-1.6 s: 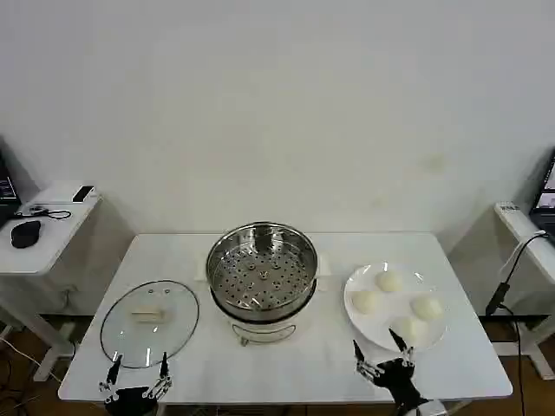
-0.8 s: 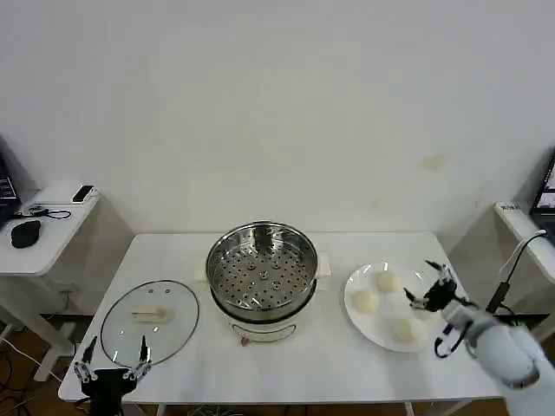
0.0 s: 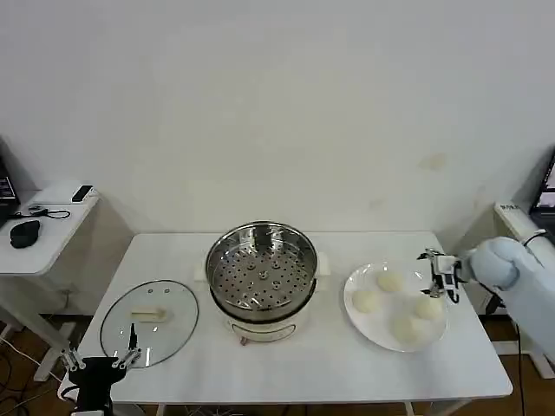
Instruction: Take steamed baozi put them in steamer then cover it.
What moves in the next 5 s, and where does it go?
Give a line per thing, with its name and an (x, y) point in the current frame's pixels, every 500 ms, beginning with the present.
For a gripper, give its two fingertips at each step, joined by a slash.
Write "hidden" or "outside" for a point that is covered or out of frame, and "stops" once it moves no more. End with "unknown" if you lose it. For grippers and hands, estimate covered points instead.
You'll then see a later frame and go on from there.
white baozi: (389, 281) (389, 281) (389, 281) (389, 281) (383, 259) (372, 222) (316, 217) (270, 226) (261, 240) (259, 246) (260, 247)
robot's left gripper: (91, 321)/(135, 322) (83, 317)/(127, 317) (78, 317)/(123, 317) (79, 316)/(124, 316) (79, 314)/(125, 315) (80, 313)/(124, 313) (78, 311)/(123, 312) (66, 313)/(114, 313) (60, 313)/(108, 313) (60, 314)/(108, 314) (64, 312)/(112, 312)
robot's right gripper: (415, 291)/(413, 264) (394, 293)/(390, 269) (390, 293)/(385, 271) (392, 294)/(388, 274) (393, 285)/(390, 266) (376, 236)/(372, 216) (309, 217)/(303, 195) (273, 240)/(258, 222) (266, 252)/(248, 238) (271, 256)/(248, 242) (271, 244)/(248, 228)

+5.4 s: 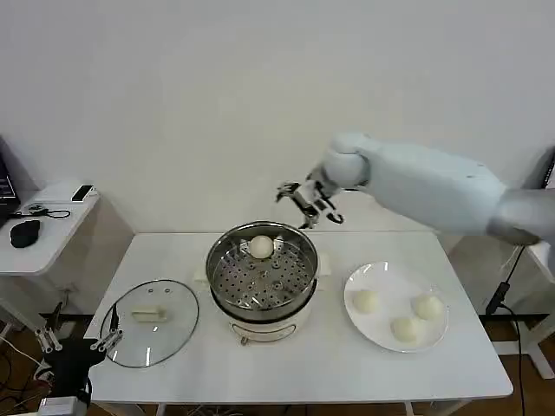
white baozi: (365, 301) (365, 301) (365, 301) (365, 301) (365, 301) (367, 293) (373, 273) (341, 237) (274, 236) (233, 262) (231, 269)
robot's left gripper: (66, 302)/(114, 303) (80, 294)/(126, 296) (74, 296)/(120, 299) (70, 299)/(116, 302) (68, 298)/(114, 300) (67, 298)/(114, 300) (69, 293)/(116, 295) (69, 290)/(116, 293) (65, 292)/(112, 294) stops
robot's right gripper: (297, 232)/(279, 209) (368, 271)/(357, 244) (381, 304)/(372, 277) (371, 316)/(363, 291) (367, 316)/(360, 292) (368, 314)/(362, 294) (374, 292)/(369, 271) (343, 246)/(338, 225) (273, 252)/(269, 230) (235, 277)/(232, 255) (229, 284)/(227, 257)

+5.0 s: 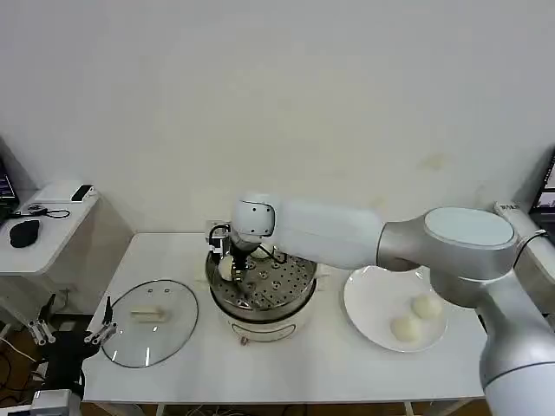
white baozi: (406, 328) (406, 328) (406, 328) (406, 328) (406, 328) (406, 328) (406, 328) (407, 319) (396, 284) (354, 238) (308, 259)
robot's left gripper: (60, 292)/(109, 293) (62, 290)/(110, 292) (69, 290)/(115, 293) (67, 294)/(113, 297) (73, 302)/(117, 305) (65, 302)/(110, 305) (64, 302)/(109, 304) (64, 300)/(110, 302) (64, 296)/(110, 299) (60, 294)/(107, 297) (52, 295)/(100, 297)
robot's right gripper: (229, 284)/(227, 257) (249, 267)/(245, 239) (318, 260)/(311, 231) (386, 300)/(380, 271) (417, 336)/(408, 307) (413, 341)/(404, 313) (407, 342)/(400, 320) (409, 338)/(403, 316) (400, 299)/(396, 277) (349, 242)/(343, 221) (281, 260)/(269, 239)

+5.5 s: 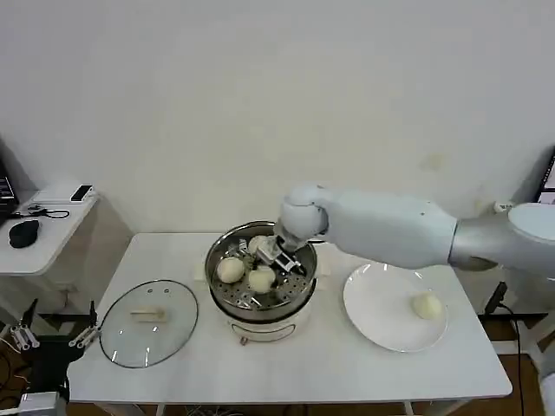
white baozi: (427, 306) (427, 306) (427, 306) (427, 306) (427, 306) (427, 306) (427, 306) (427, 306) (427, 303) (422, 285) (377, 246)
robot's left gripper: (44, 296)/(93, 297) (42, 297)/(92, 298) (44, 293)/(94, 295) (53, 286)/(102, 289) (68, 281)/(114, 286) (73, 284)/(118, 289) (72, 285)/(117, 290) (67, 287)/(113, 291) (67, 286)/(112, 290) (67, 283)/(113, 288) (67, 280)/(113, 285)
robot's right gripper: (268, 293)/(251, 276) (269, 302)/(245, 284) (270, 286)/(246, 267) (304, 259)/(285, 235) (376, 280)/(365, 253) (423, 310)/(415, 283) (435, 319)/(429, 292) (429, 319)/(423, 295) (427, 318)/(422, 297) (428, 306)/(424, 285) (379, 252)/(376, 230)

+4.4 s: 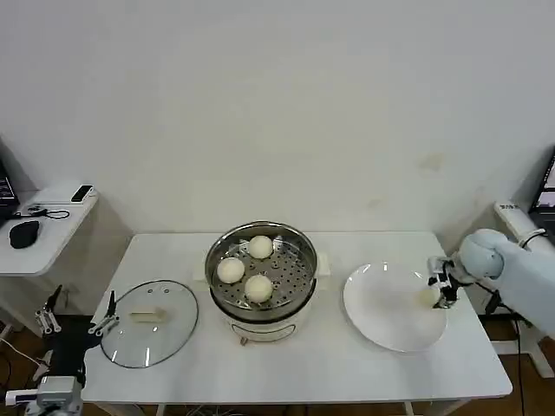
white baozi: (430, 296) (388, 245) (333, 247) (277, 249) (284, 263) stops
robot's left gripper: (68, 284)/(113, 288) (68, 280)/(114, 285) (67, 280)/(113, 284) (61, 281)/(108, 285) (60, 281)/(107, 284) (60, 281)/(107, 285) (61, 283)/(107, 285) (58, 286)/(105, 286) (69, 291)/(113, 294) (102, 294)/(128, 309) (131, 304)/(144, 322)
robot's right gripper: (431, 312)/(427, 291) (393, 263)/(390, 241) (317, 241)/(315, 217) (277, 260)/(277, 237) (281, 276)/(281, 253) (283, 277)/(285, 251) (278, 258)/(282, 230) (278, 237)/(292, 209) (331, 241)/(359, 223) (402, 282)/(437, 274) (424, 301)/(462, 295)

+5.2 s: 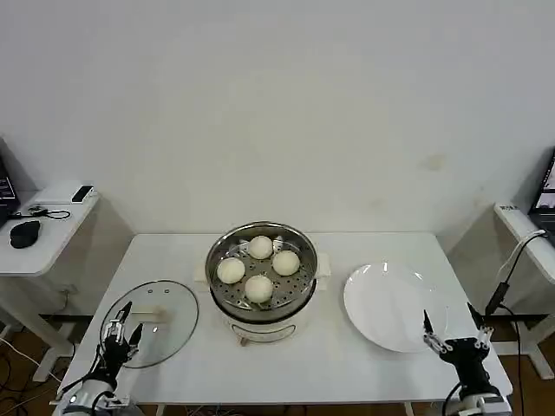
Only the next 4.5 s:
glass lid with cream handle: (149, 323) (149, 323) (149, 323) (147, 319) (138, 314) (124, 308) (126, 287) (170, 270) (207, 268) (244, 265)
robot's left gripper: (136, 306)/(147, 325) (142, 300)/(149, 319) (145, 290)/(151, 309) (151, 297)/(151, 297) (145, 293)/(145, 293) (127, 287)/(127, 287) (119, 262)/(119, 262) (167, 241)/(167, 241) (221, 231)/(221, 231) (253, 231)/(253, 231)
robot's right gripper: (428, 305)/(465, 300) (427, 313)/(465, 309) (426, 319)/(464, 315) (425, 319)/(462, 316) (419, 318)/(456, 314) (414, 314)/(451, 308) (404, 314)/(440, 306) (398, 315)/(433, 307) (385, 315)/(420, 306) (374, 319)/(407, 309)

